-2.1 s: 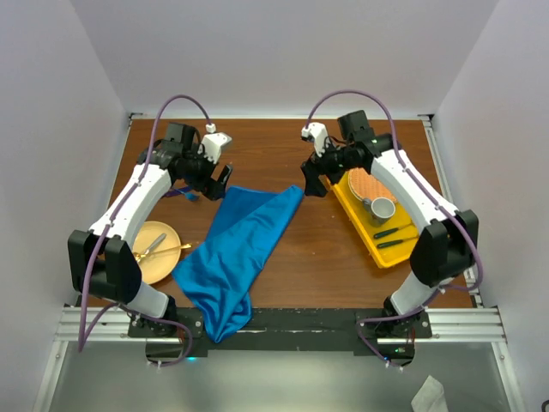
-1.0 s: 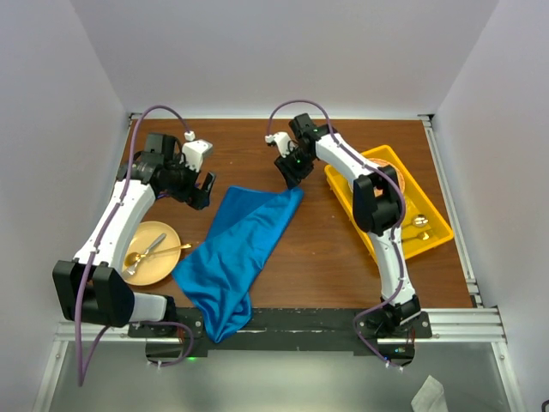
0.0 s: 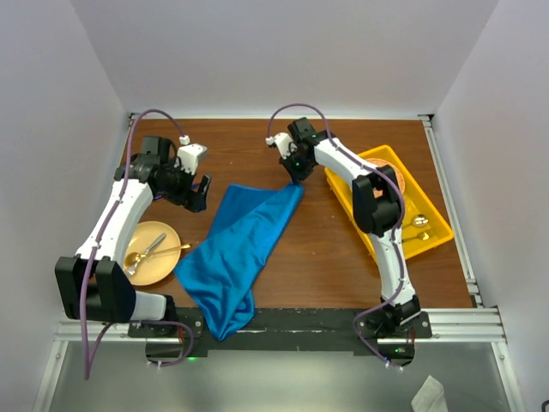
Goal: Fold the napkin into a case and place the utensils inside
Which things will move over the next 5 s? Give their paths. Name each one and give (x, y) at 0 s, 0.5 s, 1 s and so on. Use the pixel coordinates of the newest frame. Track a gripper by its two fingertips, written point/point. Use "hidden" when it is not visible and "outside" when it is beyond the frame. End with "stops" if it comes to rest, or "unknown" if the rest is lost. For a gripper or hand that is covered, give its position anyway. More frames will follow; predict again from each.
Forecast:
blue cloth napkin: (235, 254) (264, 219) (272, 216) (273, 216) (273, 216) (272, 215) (264, 198) (245, 152) (234, 117) (224, 82) (219, 80)
robot's left gripper: (181, 196)/(204, 207) (179, 212)/(200, 221) (184, 226)/(198, 234) (207, 218)/(218, 228) (210, 215)/(218, 222) (221, 215)/(222, 217) (200, 193)/(200, 193) (171, 131)/(171, 131) (153, 77)/(153, 77) (123, 20)/(123, 20) (109, 52)/(109, 52)
robot's right gripper: (296, 182)/(296, 182) (322, 144)/(322, 144) (319, 152)/(319, 152) (319, 154)/(319, 154) (318, 155)/(318, 155) (318, 155)/(318, 155) (319, 145)/(319, 145) (327, 97)/(327, 97) (327, 55)/(327, 55) (319, 24)/(319, 24) (316, 43)/(316, 43)

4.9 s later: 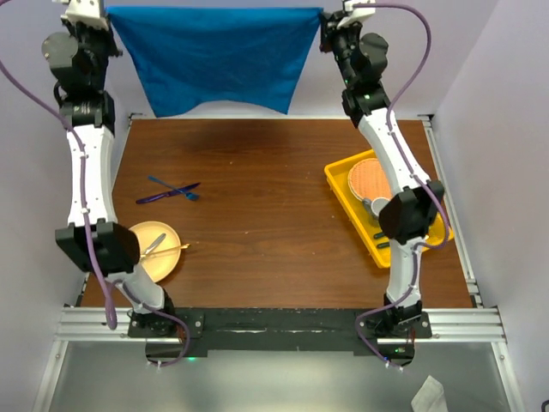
blue cloth napkin: (216, 57) (226, 132) (240, 179) (244, 190) (244, 190) (244, 190) (244, 190) (244, 190) (244, 194) stops
robot's left gripper: (104, 13)/(104, 13) (145, 160)/(145, 160) (164, 225)/(170, 232) (153, 187)/(166, 198) (139, 147)/(157, 150) (147, 143)/(165, 142) (154, 141)/(172, 141) (154, 144)/(172, 144) (160, 147)/(175, 146) (167, 143)/(181, 142) (177, 138)/(183, 138)
robot's right gripper: (321, 13)/(321, 13) (314, 125)/(314, 125) (323, 209)/(331, 193) (310, 176)/(322, 158) (296, 133)/(312, 122) (297, 119)/(312, 116) (296, 125)/(307, 124) (297, 133)/(302, 132) (298, 152)/(298, 152) (300, 152)/(300, 152) (301, 142)/(301, 142)

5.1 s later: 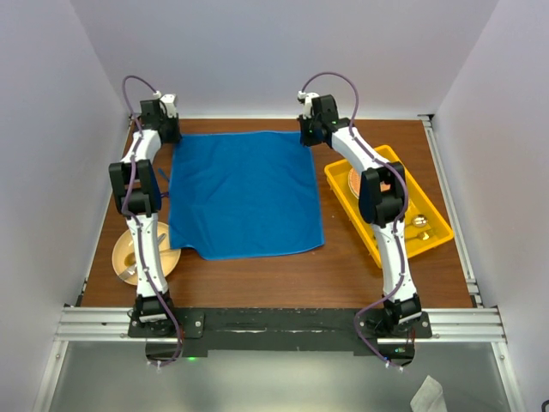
robot's left gripper: (178, 138)/(181, 138) (181, 140)/(181, 140) (182, 143)/(182, 143) (182, 144)/(182, 144) (182, 133)/(182, 133) (182, 138)/(182, 138) (181, 137)/(181, 137) (183, 130)/(183, 130) (184, 128)/(184, 128) (177, 165)/(177, 165) (168, 175)/(168, 175)
robot's right gripper: (302, 142)/(302, 142) (295, 135)/(310, 132) (298, 134)/(311, 132) (292, 138)/(292, 138) (301, 131)/(305, 130) (297, 136)/(310, 134) (302, 142)/(304, 142) (310, 134)/(310, 134) (322, 116)/(322, 116) (320, 149)/(320, 149) (310, 164)/(310, 164)

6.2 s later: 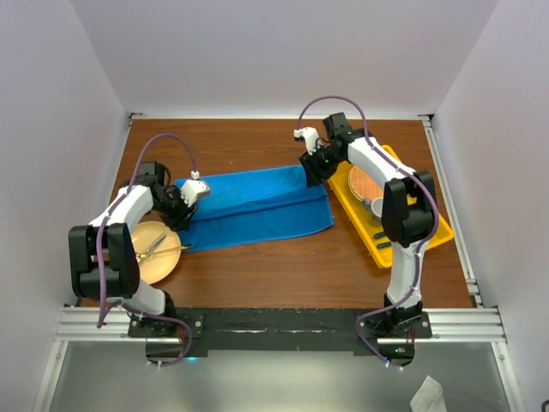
tan round plate: (148, 252) (143, 255) (138, 257) (133, 260) (128, 262) (124, 264) stops
gold spoon: (156, 253) (152, 255) (147, 257) (143, 260) (138, 262) stops
silver fork: (142, 257) (138, 259) (133, 262) (129, 265) (124, 268) (120, 270) stops
robot's left gripper: (184, 222)/(188, 228) (176, 232)/(179, 237) (167, 239)/(169, 243) (163, 228)/(167, 236) (170, 188)/(179, 197) (173, 187)/(182, 196) stops
robot's right gripper: (308, 186)/(314, 180) (310, 202)/(311, 200) (308, 217)/(309, 215) (305, 233)/(307, 229) (310, 200)/(317, 191) (313, 209)/(320, 200) (314, 204)/(320, 196) (319, 202)/(319, 202) (320, 204)/(320, 204) (322, 219)/(322, 219) (314, 200)/(319, 192)

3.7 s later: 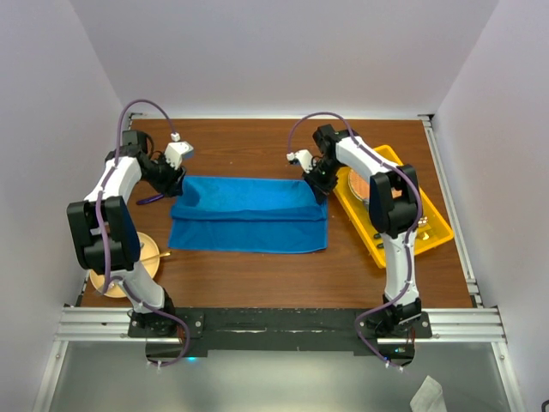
robot's left gripper: (175, 186)/(182, 193) (176, 186)/(182, 193) (176, 186)/(182, 193) (175, 186)/(182, 193) (176, 187)/(182, 193) (176, 187)/(182, 194) (177, 189)/(181, 195) (179, 194)/(185, 200) (184, 206)/(186, 209) (182, 221)/(183, 222) (177, 223)/(180, 231)
robot's right gripper: (319, 203)/(319, 203) (320, 207)/(320, 207) (321, 219)/(321, 218) (315, 203)/(320, 195) (317, 206)/(323, 198) (319, 207)/(320, 206) (321, 211)/(321, 211) (318, 229)/(318, 229) (319, 229)/(319, 229) stops

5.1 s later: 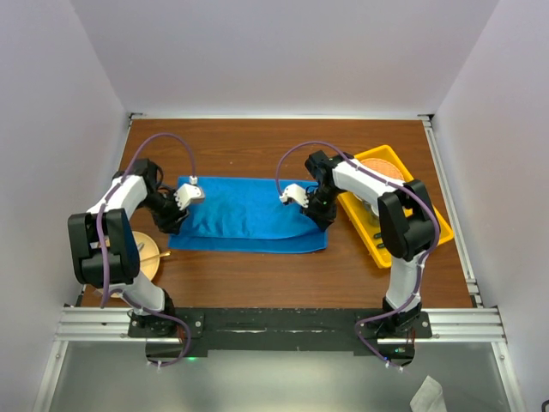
robot's left gripper: (176, 224)/(179, 232) (173, 225)/(176, 235) (173, 228)/(174, 238) (173, 232)/(173, 233) (172, 228)/(173, 233) (172, 228)/(173, 237) (172, 231)/(173, 235) (172, 233)/(172, 235) (171, 235)/(171, 235) (170, 239)/(170, 239) (170, 241)/(170, 241)
robot's right gripper: (322, 229)/(322, 229) (321, 229)/(321, 229) (321, 230)/(321, 230) (321, 231)/(321, 231) (322, 231)/(322, 231) (321, 230)/(321, 230) (321, 229)/(321, 229) (321, 229)/(321, 229) (322, 230)/(322, 230) (324, 235)/(324, 235) (324, 241)/(324, 241)

